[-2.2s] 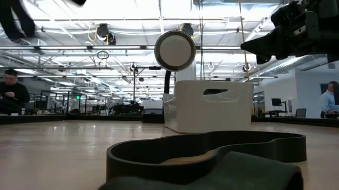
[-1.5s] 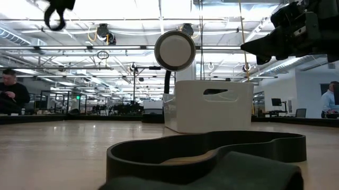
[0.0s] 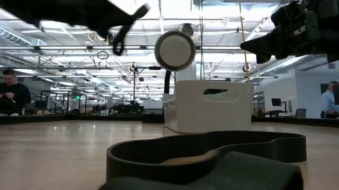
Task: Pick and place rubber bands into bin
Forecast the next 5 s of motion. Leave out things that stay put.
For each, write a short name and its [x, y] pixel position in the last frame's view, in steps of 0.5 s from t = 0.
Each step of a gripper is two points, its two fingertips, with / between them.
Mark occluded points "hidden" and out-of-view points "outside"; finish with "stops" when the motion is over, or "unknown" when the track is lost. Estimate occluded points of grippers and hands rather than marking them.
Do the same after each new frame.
black rubber band: [127, 30] [188, 57] [211, 80] [221, 102] stops
robot's left gripper: [136, 21]/[136, 21] [197, 51]/[197, 51] [210, 75]/[210, 75] [205, 71]/[204, 67] [125, 47]/[124, 46] [106, 34]/[106, 34] [97, 49]/[97, 49] [101, 52]/[99, 51] [101, 52]/[99, 51] stops
robot's right gripper: [242, 45]/[242, 45] [242, 46]/[242, 46] [242, 47]/[242, 47] [242, 48]/[242, 48] [243, 51]/[243, 51] [243, 52]/[243, 52] [246, 63]/[246, 63] [265, 25]/[265, 25] outside outside outside

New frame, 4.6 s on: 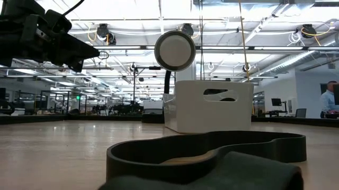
tan rubber band: hidden hidden hidden hidden [308, 36] [282, 36] [245, 40] [219, 66] [204, 92] [185, 101] [185, 101]
robot's left gripper: [101, 53]/[99, 51] [100, 55]/[99, 53] [100, 55]/[99, 53] [100, 55]/[99, 54] [100, 56]/[99, 54] [100, 56]/[99, 55] [103, 54]/[102, 53] [103, 54]/[102, 53] [103, 54]/[102, 54] [103, 56]/[102, 56] [103, 63]/[103, 63]
robot's right gripper: outside outside outside outside [287, 19]/[287, 19] [276, 19]/[276, 19] [238, 16]/[238, 16] [204, 53]/[204, 53] [202, 86]/[202, 87] [203, 36]/[201, 40] [237, 13]/[237, 13]

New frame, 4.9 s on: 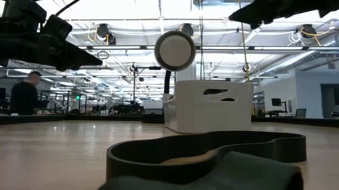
black rubber band: [204, 154] [204, 154] [204, 154] [204, 154] [204, 154] [204, 154] [204, 154] [174, 150] [144, 146] [124, 127] [118, 87]
robot's left gripper: [103, 62]/[102, 62] [102, 67]/[102, 67] [102, 68]/[102, 67] [108, 43]/[108, 42] [150, 17]/[150, 14] [199, 72]/[204, 56] [215, 116]/[225, 106] [213, 138]/[224, 138] [195, 162]/[195, 163] [172, 29]/[172, 29] [105, 1]/[105, 1]
robot's right gripper: [230, 16]/[230, 16] [256, 13]/[256, 13] [260, 31]/[260, 31] [260, 36]/[260, 36] [261, 34]/[261, 34] [261, 34]/[261, 34] [260, 35]/[260, 35] [260, 39]/[260, 39] [260, 36]/[260, 36] stops

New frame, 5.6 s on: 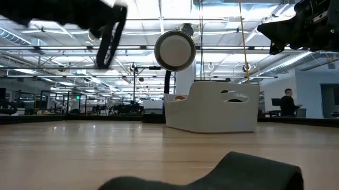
black rubber band: [111, 38] [179, 66] [210, 84] [216, 96] stops
robot's left gripper: [126, 18]/[125, 18] [196, 36]/[196, 36] [209, 83]/[209, 82] [187, 51]/[186, 48] [109, 7]/[109, 6] [78, 14]/[78, 14] [79, 18]/[79, 18] [75, 28]/[75, 28] [73, 38]/[73, 38] [73, 39]/[73, 39] [75, 47]/[75, 47]
robot's right gripper: [260, 35]/[260, 35] [260, 35]/[260, 35] [260, 36]/[260, 36] [260, 37]/[260, 37] [260, 37]/[260, 37] [260, 40]/[260, 40] [259, 42]/[259, 42] [261, 43]/[261, 43] [260, 54]/[260, 54] [256, 60]/[256, 60] [256, 73]/[256, 73]

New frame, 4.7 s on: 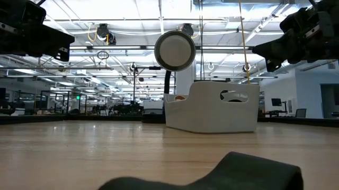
black rubber band: [228, 103] [228, 103] [228, 103] [225, 103] [214, 103] stops
black rubber band: [216, 96] [216, 96] [216, 96] [214, 96] [207, 96] stops
white plastic bin: [212, 108] [212, 108] [212, 108] [210, 108] [203, 108] stops
robot's left gripper: [73, 40]/[72, 39] [76, 48]/[74, 47] [76, 47]/[74, 47] [76, 47]/[74, 47] [76, 47]/[74, 46] [76, 51]/[76, 51] [77, 56]/[77, 56] [77, 55]/[77, 55] [77, 55]/[77, 55] [78, 44]/[77, 44] [78, 50]/[78, 50]
robot's right gripper: [256, 61]/[256, 61] [260, 92]/[260, 92] [252, 96]/[252, 96] [246, 96]/[246, 96] [239, 97]/[239, 97] [242, 57]/[242, 57] [256, 44]/[256, 44] [259, 47]/[259, 47] [256, 53]/[256, 53] [258, 44]/[258, 44] [259, 42]/[259, 42]

